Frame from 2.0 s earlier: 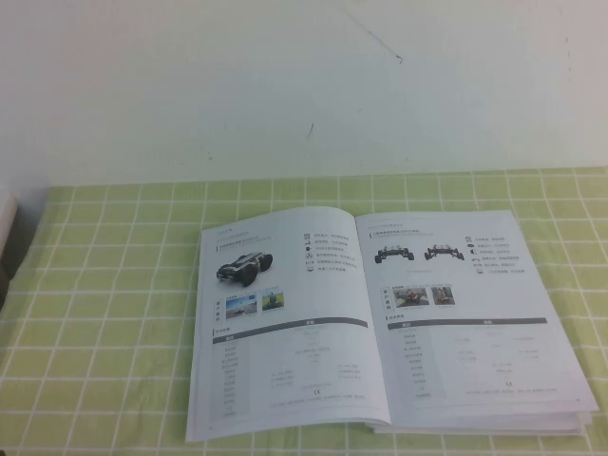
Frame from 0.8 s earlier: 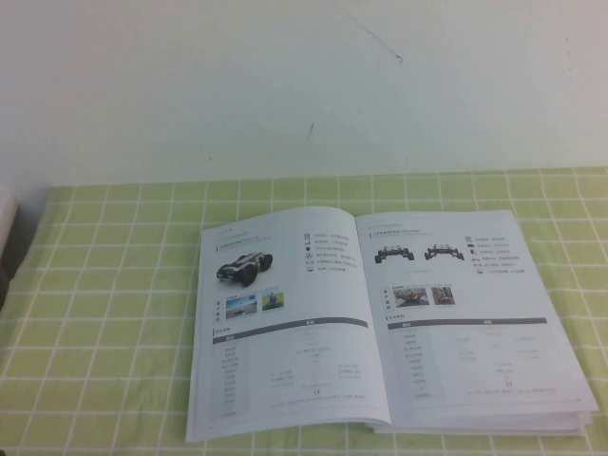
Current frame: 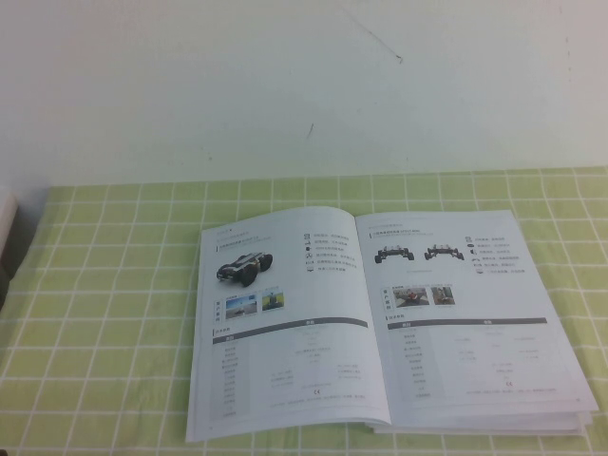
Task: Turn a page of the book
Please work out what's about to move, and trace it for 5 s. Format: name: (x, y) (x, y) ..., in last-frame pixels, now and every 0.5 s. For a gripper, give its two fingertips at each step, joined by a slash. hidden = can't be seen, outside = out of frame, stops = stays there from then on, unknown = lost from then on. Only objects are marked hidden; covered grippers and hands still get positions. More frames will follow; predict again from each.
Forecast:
robot's left gripper: outside (12, 418)/(12, 418) (35, 417)/(35, 417) (153, 322)/(153, 322) (281, 293)/(281, 293) (316, 330)/(316, 330) (335, 321)/(335, 321) (336, 327)/(336, 327) stops
robot's right gripper: outside outside outside outside outside outside (592, 336)/outside (588, 312)/(604, 303) (559, 350)/(593, 335) (540, 359)/(576, 350) (541, 360)/(574, 351)

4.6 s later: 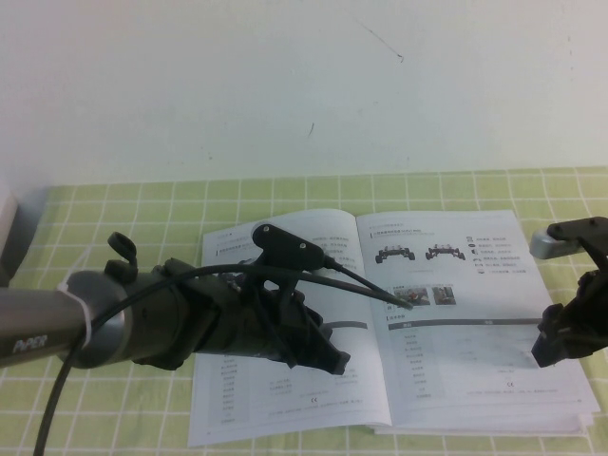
open white catalog book: (381, 324) (376, 323) (371, 322) (367, 324) (366, 324) (366, 324) (366, 324) (366, 324) (366, 322) (366, 318) (366, 313)
robot's left gripper: (336, 332)/(336, 332) (336, 332)/(336, 332) (336, 332)/(336, 332) (334, 339)/(334, 339) (333, 354)/(333, 354) stops
robot's right gripper: (540, 359)/(576, 350) (541, 360)/(574, 351) (534, 353)/(561, 350) (529, 342)/(557, 338) (537, 337)/(564, 331) (503, 346)/(531, 340) (512, 355)/(540, 348) (527, 347)/(558, 340) (513, 349)/(543, 346) (482, 333)/(507, 334) (435, 293)/(452, 298)

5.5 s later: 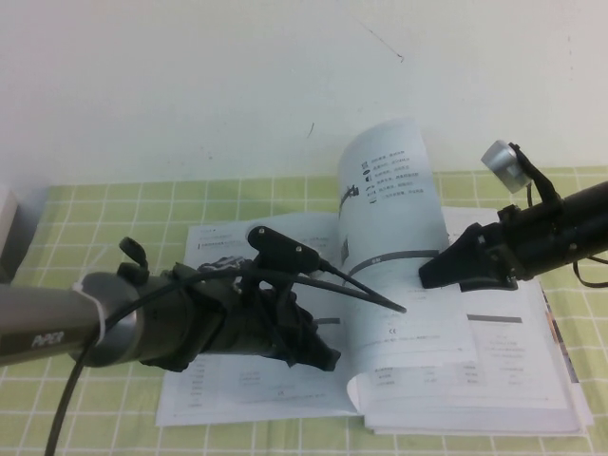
open white catalog book: (357, 305) (313, 300) (306, 299) (305, 301) (304, 303) (303, 305) (301, 306) (300, 305) (298, 303) (296, 301) (295, 299)
robot's left gripper: (323, 329)/(323, 329) (314, 269)/(314, 269) (309, 268)/(309, 268) (253, 329)/(253, 329) (261, 342)/(261, 342) (261, 343)/(261, 343) (250, 318)/(250, 318) (219, 196)/(219, 196) (310, 353)/(311, 353) (348, 423)/(348, 423) (332, 371)/(332, 371)
robot's right gripper: (421, 279)/(434, 285) (385, 258)/(397, 264) (382, 247)/(393, 254) (378, 245)/(388, 253) (323, 248)/(331, 248) (288, 255)/(296, 256) (265, 251)/(274, 252) (261, 252)/(270, 253) (249, 237)/(258, 237) (228, 267)/(236, 267) (227, 270)/(240, 269)

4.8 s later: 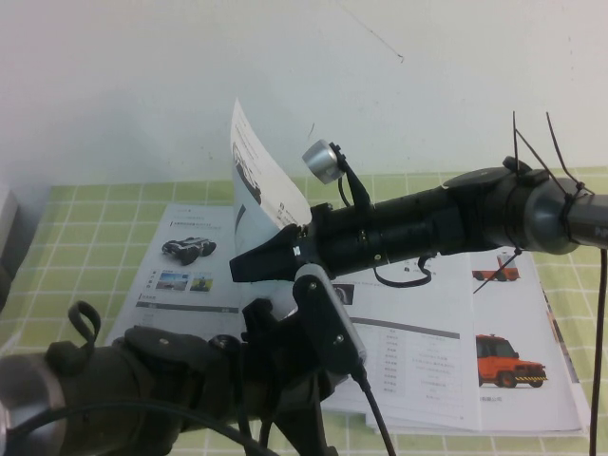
open white catalog book: (296, 301) (293, 296) (289, 291) (284, 282) (282, 284) (317, 303) (352, 323) (366, 331) stops
brochure stack with orange trucks: (465, 326) (465, 326) (465, 326) (465, 326) (470, 326) (493, 325) (515, 325) (524, 325) stops
robot's left gripper: (348, 377)/(348, 377) (305, 356)/(305, 356) (277, 343)/(277, 343) (257, 302)/(257, 302) (235, 277)/(235, 277) (216, 298)/(216, 298) (227, 303)/(227, 303) (229, 303)/(229, 303) (196, 227)/(196, 227) (60, 204)/(60, 204) outside
robot's right gripper: (228, 272)/(236, 271) (251, 252)/(264, 253) (286, 229)/(295, 234) (319, 282)/(320, 281) (374, 333)/(374, 333) (428, 356)/(428, 356) (502, 361)/(502, 361) (526, 312)/(526, 312) (483, 186)/(484, 186) (505, 191)/(505, 191) (601, 221)/(601, 221)

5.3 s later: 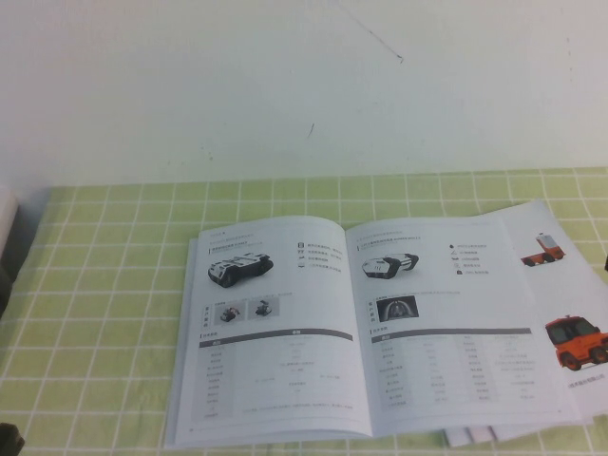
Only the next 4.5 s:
robot's left gripper: outside outside outside outside outside outside outside (15, 397)/(15, 397) outside outside
robot's right gripper: outside (601, 267)/(601, 267) outside outside outside stops

